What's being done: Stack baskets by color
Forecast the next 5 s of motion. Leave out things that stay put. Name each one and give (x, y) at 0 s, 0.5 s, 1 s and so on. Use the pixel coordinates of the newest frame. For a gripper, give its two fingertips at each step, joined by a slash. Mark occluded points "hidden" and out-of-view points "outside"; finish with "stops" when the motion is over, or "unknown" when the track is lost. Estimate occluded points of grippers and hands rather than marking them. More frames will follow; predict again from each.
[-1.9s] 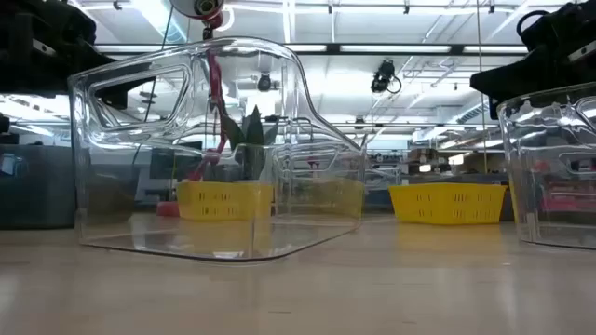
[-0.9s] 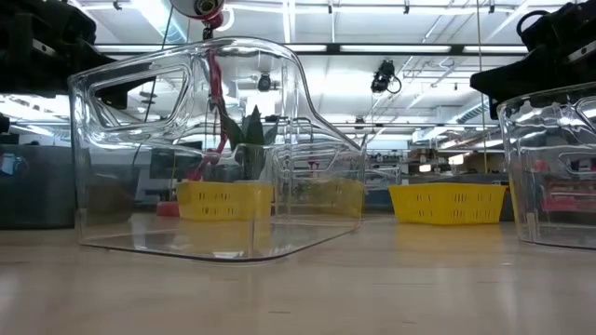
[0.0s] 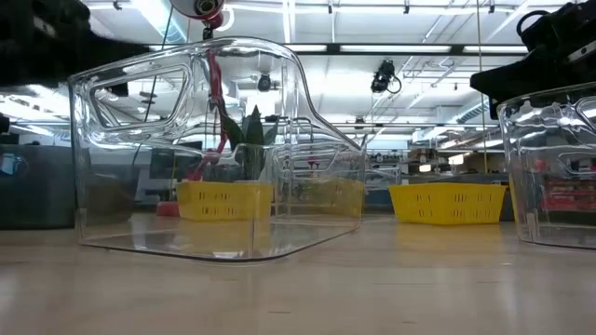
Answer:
clear plastic bin: (218, 154) (218, 154) (218, 154) (218, 154) (218, 154) (230, 156) (249, 125) (282, 66) (324, 71) (340, 121) (337, 148)
robot's left gripper: (152, 48)/(150, 46) (181, 6)/(179, 3) (251, 62)/(250, 61) outside (149, 40)/(68, 6) (162, 125)/(128, 113) (176, 88)/(175, 87) outside (308, 43)/(308, 43) (318, 105)/(317, 105) (305, 121)/(304, 122)

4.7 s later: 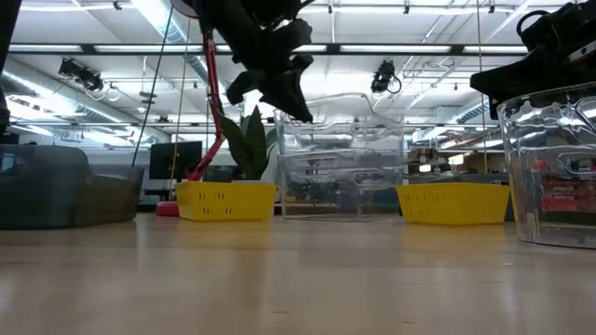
clear plastic bin: (339, 141) (335, 152) (332, 163) (328, 173) (323, 170) stops
clear plastic bin: (340, 186) (336, 186) (332, 186) (328, 186) stops
yellow slotted basket: (226, 201) (223, 201) (219, 201) (215, 201) (215, 201) (215, 201) (215, 201) (215, 201) (204, 182) (182, 145) (167, 171)
robot's left gripper: (310, 118)/(310, 118) (303, 129)/(302, 129) (316, 105)/(307, 108) (322, 152)/(321, 153) (333, 64)/(333, 64) (230, 87)/(228, 86) (158, 138)/(156, 140) (185, 185)/(171, 197) (190, 196)/(189, 197) (225, 101)/(225, 101) (221, 171)/(221, 171)

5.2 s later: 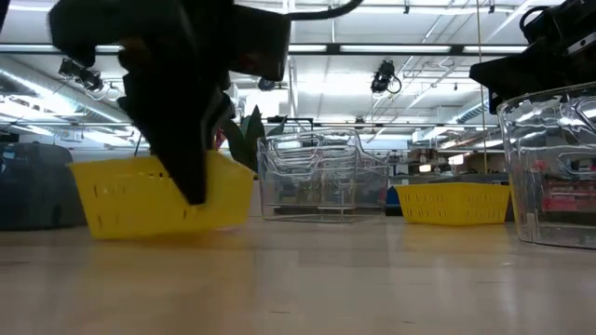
clear plastic bin: (323, 170) (323, 170) (323, 170) (326, 146) (320, 117) (304, 120) (286, 130) (276, 131) (268, 130) (260, 129) (259, 128)
clear plastic bin: (323, 185) (323, 185) (323, 185) (330, 164) (327, 142) (308, 148) (285, 161) (274, 164) (267, 163) (259, 163) (258, 163)
yellow slotted basket: (163, 195) (165, 199) (165, 200) (165, 200) (163, 200) (137, 200) (105, 199) (95, 199) (91, 199) (87, 199) (86, 199)
yellow slotted basket: (453, 204) (453, 204) (453, 204) (458, 202) (473, 203) stops
gray translucent bin: (47, 187) (47, 187) (47, 187) (47, 187) (47, 187) (47, 187) (47, 187) (47, 187) (47, 187) (47, 187) (114, 130)
gray translucent bin: (463, 195) (463, 195) (463, 195) (463, 195) (474, 195) stops
robot's left gripper: (201, 202)/(198, 203) (310, 73)/(307, 72) (318, 154)/(307, 160) (334, 139)/(334, 139) (360, 92)/(361, 91) (334, 106)/(336, 104) (330, 108)/(338, 95) outside (36, 35)/(10, 28) (35, 159)/(16, 165) (32, 196)/(29, 196)

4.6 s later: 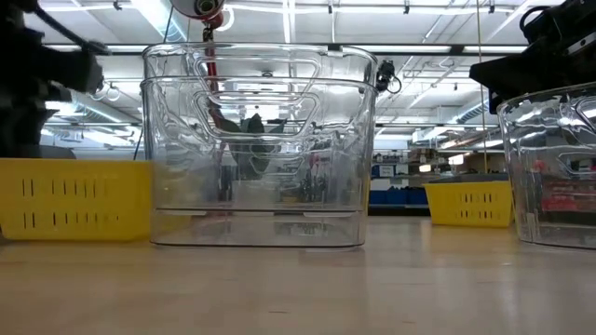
clear plastic bin: (259, 128) (259, 128) (259, 128) (249, 128) (223, 128) (185, 130) (166, 131) (166, 131) (166, 131) (196, 130) (216, 129)
clear plastic bin: (258, 163) (258, 163) (258, 163) (248, 163) (222, 163) (184, 163) (165, 163) (165, 163) (165, 163) (195, 163) (216, 163)
yellow slotted basket: (86, 199) (86, 199) (86, 199) (82, 199) (71, 199) (59, 199) (54, 198) (54, 198) (54, 198) (70, 198) (94, 199)
gray translucent bin: (47, 187) (131, 116) (215, 45) (296, 24) (372, 80) (389, 133) (395, 181) (400, 190) (400, 190) (400, 190) (410, 190)
robot's left gripper: (29, 175)/(10, 182) (37, 184)/(36, 184) (158, 5)/(158, 5) outside (461, 22)/(461, 21) (428, 101)/(429, 100) (414, 149)/(425, 137) (200, 47)/(197, 41) (82, 109)/(82, 109) (100, 194)/(100, 194) (161, 179)/(161, 178)

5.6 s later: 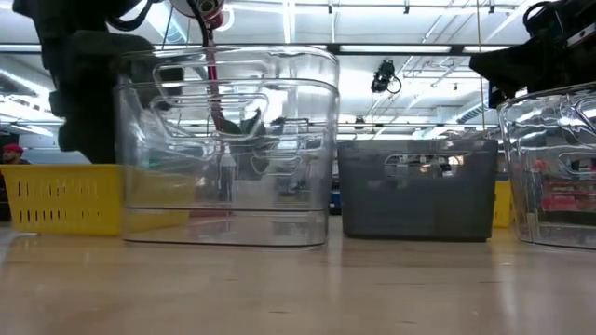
clear plastic bin: (228, 129) (256, 132) stops
clear plastic bin: (227, 163) (255, 165) stops
yellow slotted basket: (99, 199) (118, 199) stops
gray translucent bin: (417, 190) (434, 190) stops
gray translucent bin: (477, 195) hidden hidden hidden hidden hidden hidden hidden (459, 155) (454, 112) (447, 100)
robot's left gripper: (130, 191)/(130, 190) (163, 161)/(163, 161) (157, 95)/(157, 94) (165, 86)/(165, 86) (168, 83)/(168, 83) stops
robot's right gripper: (473, 59)/(470, 61) (473, 58)/(470, 60) (473, 58)/(470, 60) (482, 14)/(479, 17) (444, 26)/(443, 30) (452, 114)/(453, 114) (463, 159)/(466, 157) (473, 175)/(474, 175) (463, 97)/(463, 97) (418, 7)/(418, 8) (405, 62)/(405, 62)

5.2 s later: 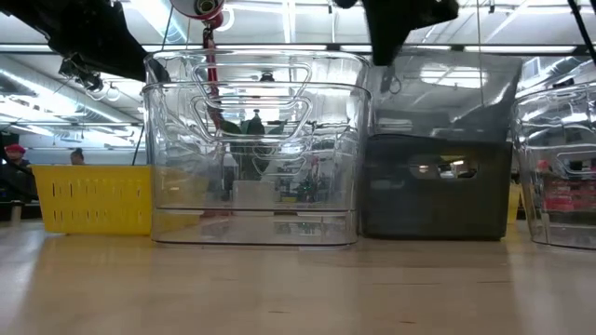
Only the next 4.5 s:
clear plastic bin: (256, 132) (248, 131) stops
clear plastic bin: (255, 165) (247, 164) stops
clear plastic bin: (572, 167) (576, 166) (582, 165) stops
yellow slotted basket: (481, 204) (485, 204) (496, 204) (506, 204) (506, 204) (506, 204) (505, 204) (483, 184) (433, 134) (382, 84)
gray translucent bin: (442, 114) (443, 102) (447, 101) (449, 115) (443, 160) stops
robot's left gripper: (168, 82)/(169, 81) (163, 78)/(163, 77) (164, 76)/(164, 76) (164, 76)/(164, 75) (164, 76)/(164, 76) (164, 76)/(164, 76) (164, 76)/(165, 75) (165, 75)/(165, 75) (165, 75)/(165, 75) outside
robot's right gripper: (385, 70)/(385, 71) (384, 62)/(385, 62) (382, 43)/(383, 44) (388, 68)/(392, 70) (385, 41)/(389, 52) (479, 88)/(477, 89) (462, 160)/(462, 160) (462, 192)/(460, 189) (467, 135)/(467, 134) (396, 65)/(396, 65)

